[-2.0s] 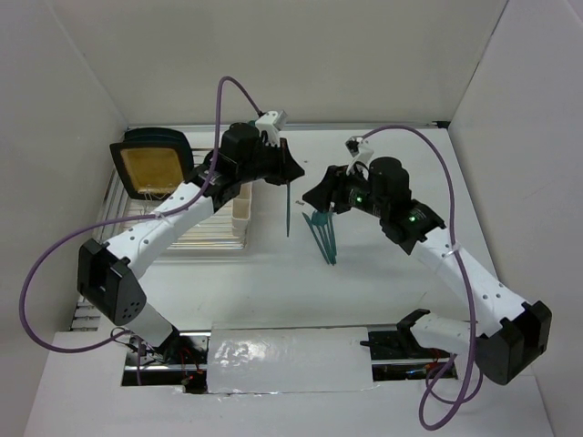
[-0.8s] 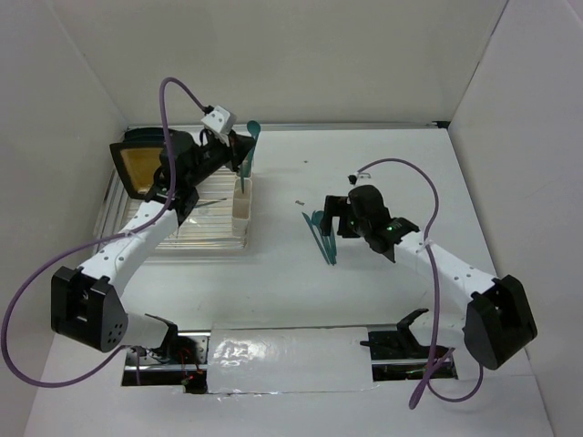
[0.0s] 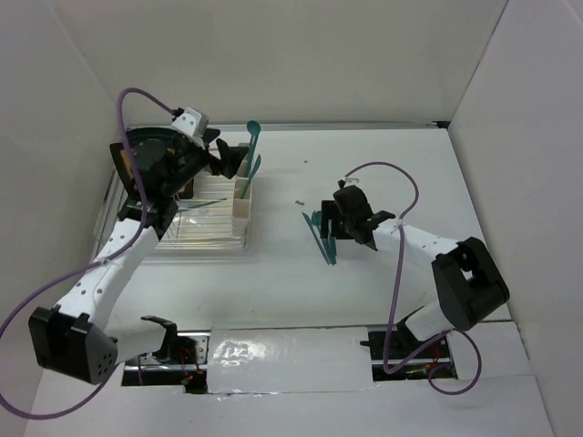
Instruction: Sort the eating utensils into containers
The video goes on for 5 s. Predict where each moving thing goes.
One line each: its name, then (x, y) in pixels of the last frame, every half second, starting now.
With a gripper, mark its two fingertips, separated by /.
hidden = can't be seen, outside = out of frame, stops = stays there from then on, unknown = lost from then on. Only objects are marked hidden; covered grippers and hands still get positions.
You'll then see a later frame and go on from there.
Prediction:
teal plastic fork: (332, 232) (332, 232) (332, 232) (334, 226) (328, 212) (318, 205) (310, 210) (300, 200) (269, 167) (239, 161) (237, 180)
robot's left gripper: (221, 131)/(248, 147) (205, 165)/(234, 182) (203, 167)/(233, 182) (202, 168)/(232, 183) (228, 171)/(253, 185) (265, 177)/(286, 180) (284, 180)/(306, 177) (311, 174)/(311, 174) (286, 147)/(287, 147) (244, 125)/(244, 125) (253, 159)/(254, 159)
robot's right gripper: (323, 230)/(347, 230) (334, 221)/(347, 221) (329, 218)/(337, 218) (335, 217)/(335, 217) (329, 207)/(329, 207) (312, 195)/(312, 195) (303, 192)/(303, 192) (302, 190)/(302, 190) (325, 184)/(352, 176) (329, 212)/(357, 211) (333, 224)/(362, 225)

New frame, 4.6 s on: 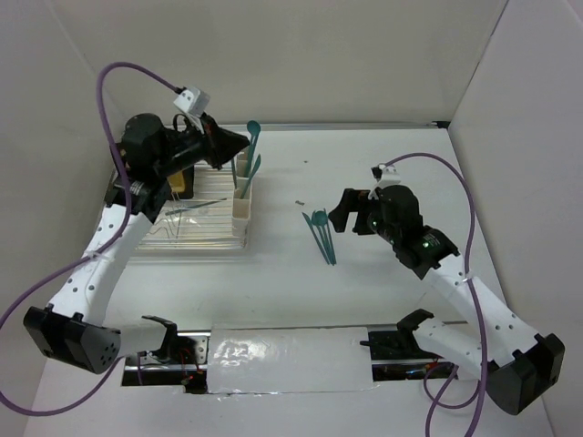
teal plastic fork: (233, 161) (238, 185) (249, 202) (246, 218) stops
teal plastic spoon: (326, 235) (326, 235) (326, 235) (326, 235) (326, 235) (329, 233) (330, 233) (329, 223) (327, 202) (314, 202) (312, 202)
teal chopstick: (331, 237) (331, 237) (331, 237) (331, 237) (331, 237) (336, 235) (353, 232) stops
robot's left gripper: (248, 139)/(248, 139) (254, 167)/(255, 167) (253, 170)/(264, 181) (231, 150)/(254, 166) (218, 155)/(245, 167) (217, 157)/(244, 169) (217, 157)/(244, 170) (218, 159)/(244, 171) (235, 157)/(257, 168) (280, 163)/(298, 173) (291, 177)/(307, 185)
robot's right gripper: (330, 214)/(359, 214) (332, 226)/(361, 228) (330, 232)/(358, 234) (324, 230)/(350, 230) (322, 225)/(338, 224) (328, 225)/(331, 224) (326, 224)/(331, 224) (328, 226)/(329, 226) (325, 194)/(325, 194) (309, 194)/(309, 194) (306, 194)/(307, 194)

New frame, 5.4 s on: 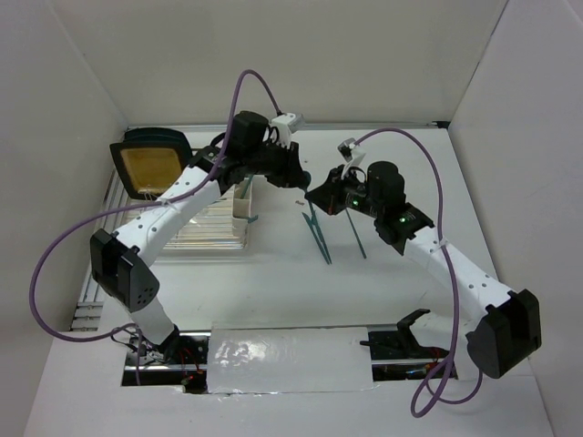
teal plastic spoon: (312, 202) (290, 173) (240, 106) (217, 116) (238, 130) (243, 136) stops
robot's left gripper: (305, 181)/(307, 182) (298, 173)/(301, 174) (223, 81)/(226, 82) (203, 94)/(206, 95) (231, 110)/(234, 111) (244, 117)/(247, 119) (231, 116)/(258, 130) (203, 110)/(235, 115) (208, 162)/(235, 166) (203, 164)/(229, 169) (203, 167)/(228, 172)
robot's right gripper: (306, 195)/(307, 194) (303, 195)/(324, 187) (327, 196)/(355, 193) (331, 197)/(359, 198) (336, 194)/(364, 197) (336, 199)/(362, 202) (331, 203)/(356, 205) (322, 230)/(344, 229) (320, 231)/(333, 230) (318, 227)/(329, 226) (320, 226)/(323, 225)

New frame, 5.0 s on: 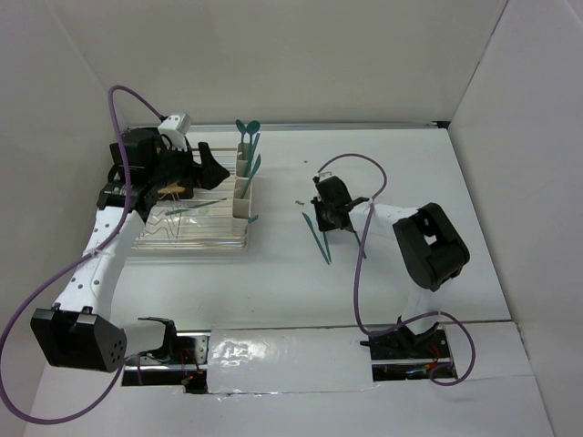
teal plastic fork: (324, 234) (322, 236) (305, 216) (305, 217) (306, 216) (308, 211) (306, 207) (260, 153) (235, 171) (234, 177) (240, 195)
robot's left gripper: (203, 167)/(228, 172) (210, 165)/(233, 168) (253, 172)/(273, 177) (277, 178)/(301, 182) (286, 187)/(309, 187) (295, 187)/(308, 186) (298, 184)/(306, 183) (251, 128)/(260, 130) (229, 151)/(239, 156) (232, 162)/(241, 168) (237, 176)/(245, 182)
robot's right gripper: (321, 226)/(322, 225) (318, 224)/(318, 224) (298, 206)/(298, 206) (297, 202)/(297, 202) (300, 198)/(300, 198) (301, 195)/(301, 195) (297, 199)/(314, 189) (325, 202)/(352, 192) (326, 223)/(355, 220) (334, 232)/(364, 231) (333, 239)/(363, 239)

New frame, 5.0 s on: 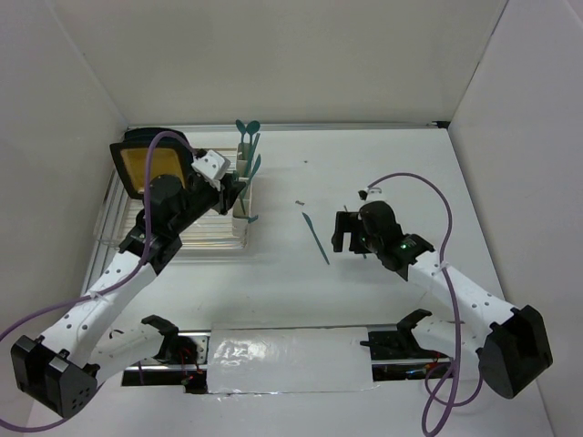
teal plastic fork: (240, 196) (244, 212) (246, 216) stops
teal plastic knife: (315, 238) (315, 238) (315, 238) (316, 236) (315, 233) (308, 212) (303, 198) (298, 193) (294, 185) (269, 158) (228, 152)
robot's left gripper: (237, 176)/(245, 182) (230, 170)/(254, 189) (219, 164)/(249, 180) (219, 169)/(249, 184) (219, 171)/(248, 185) (227, 143)/(257, 147) (270, 169)/(296, 172) (285, 169)/(307, 171) (305, 168)/(305, 168) (283, 138)/(284, 139) (231, 124)/(231, 124)
robot's right gripper: (333, 239)/(363, 239) (326, 245)/(353, 243) (317, 246)/(339, 242) (318, 243)/(329, 241) (318, 236)/(318, 236) (310, 220)/(310, 220) (304, 202)/(304, 202) (300, 198)/(300, 198) (302, 193)/(303, 193) (323, 186)/(353, 184) (327, 207)/(358, 208)

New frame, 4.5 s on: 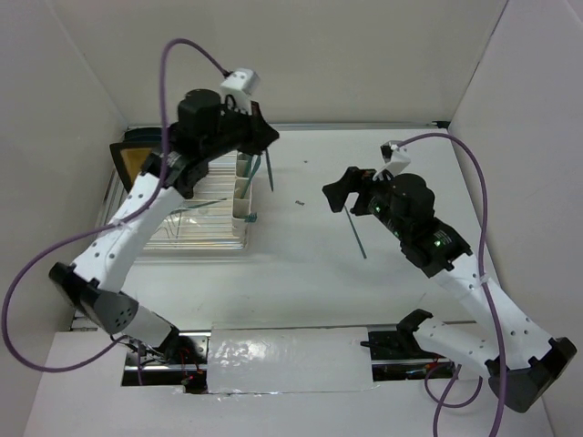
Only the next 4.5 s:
teal plastic knife: (267, 157) (225, 152) (232, 162) (243, 174) (248, 176) (250, 177) (251, 177) (251, 177) (251, 177) hidden
teal chopstick: (355, 232) (355, 232) (355, 232) (355, 232) (355, 232) (355, 232) (353, 229) (340, 222) (329, 204) (328, 203)
robot's left gripper: (277, 133)/(278, 133) (231, 126)/(232, 126) (239, 134)/(240, 134) (253, 155)/(254, 155) (247, 154)/(268, 166) (203, 134)/(236, 145) (202, 150)/(233, 161) (248, 141)/(273, 154) (296, 178)/(320, 184) (319, 180)/(338, 183)
robot's right gripper: (325, 187)/(354, 185) (327, 209)/(358, 210) (341, 218)/(371, 222) (342, 224)/(370, 227) (349, 230)/(371, 232) (350, 235)/(367, 237) (356, 227)/(356, 227) (338, 212)/(338, 212) (329, 199)/(329, 199) (327, 200)/(327, 200)

